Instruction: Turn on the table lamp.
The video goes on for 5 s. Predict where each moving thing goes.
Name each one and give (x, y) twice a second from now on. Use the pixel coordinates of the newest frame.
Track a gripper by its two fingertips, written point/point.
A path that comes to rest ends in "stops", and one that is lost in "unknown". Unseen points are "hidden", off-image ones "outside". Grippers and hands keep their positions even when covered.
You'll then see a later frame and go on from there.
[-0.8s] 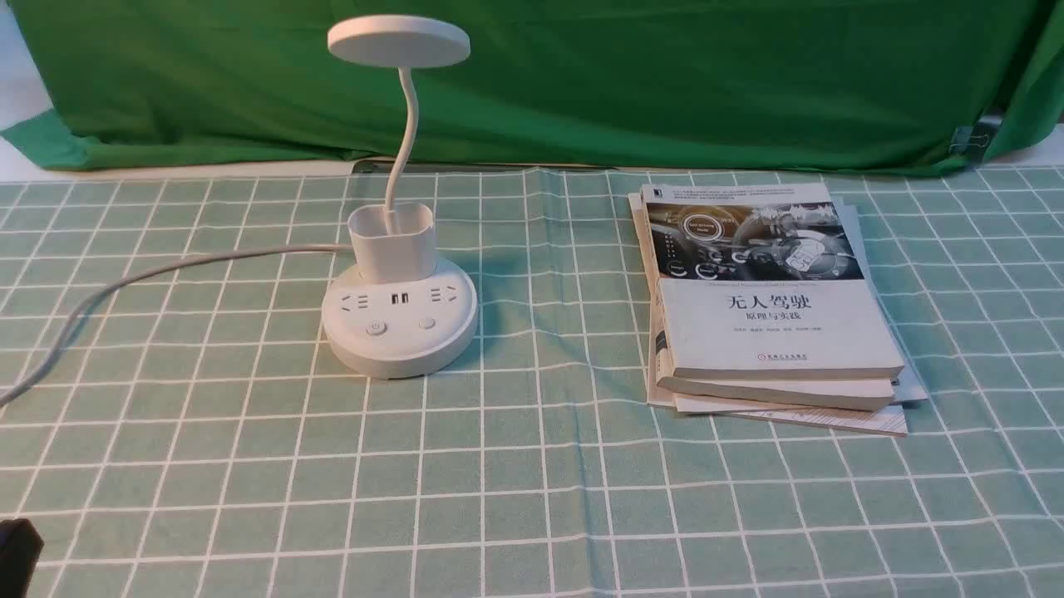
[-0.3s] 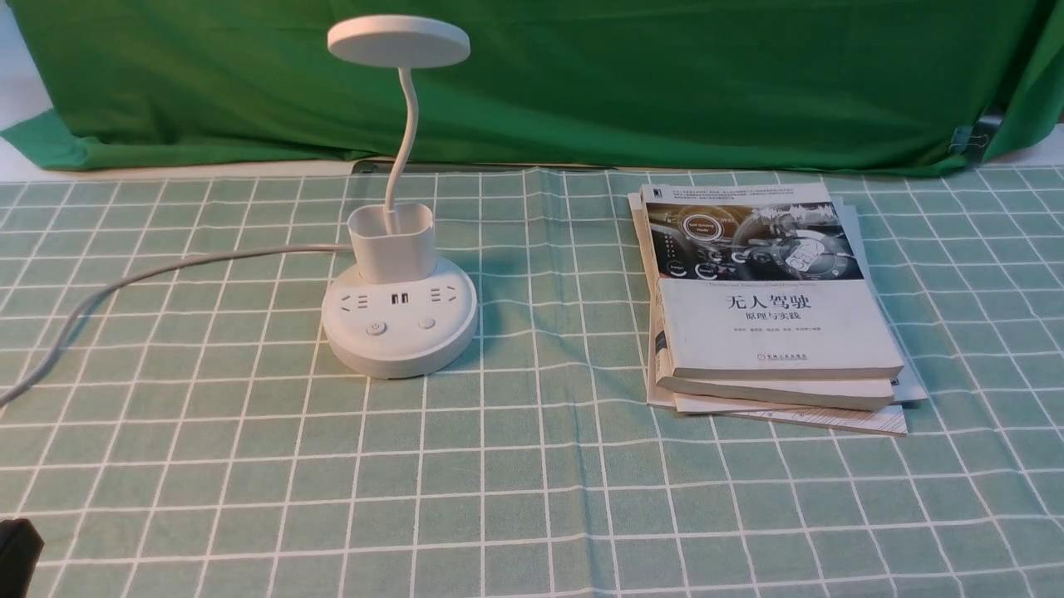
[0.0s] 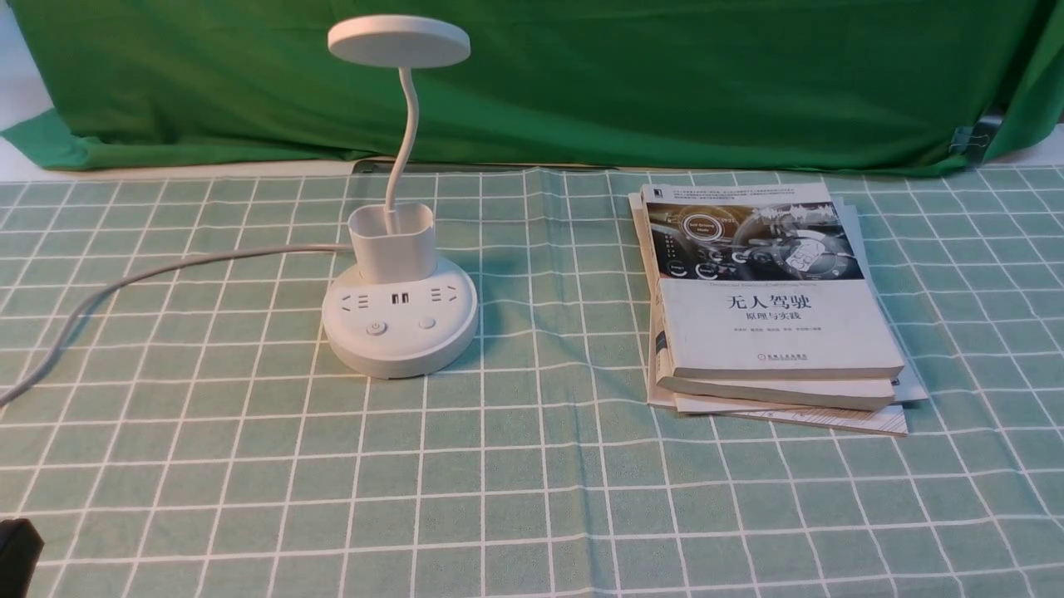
robot's left gripper: (34, 531)/(34, 531) (34, 531)/(34, 531) outside outside outside (245, 431)/(245, 431) (426, 358)/(426, 358) (451, 295)/(451, 295) (455, 311)/(456, 311) (442, 307)/(442, 307) (325, 336)/(325, 336)

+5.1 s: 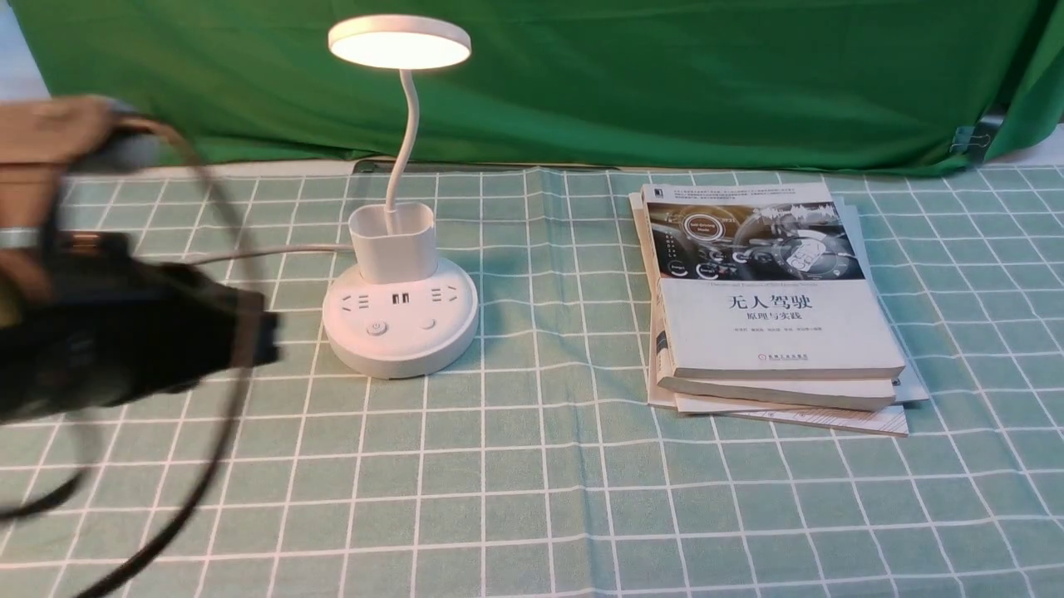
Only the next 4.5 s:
robot's left gripper: (288, 320)/(289, 320) (0, 304)/(1, 304) outside outside (27, 531)/(27, 531) stops

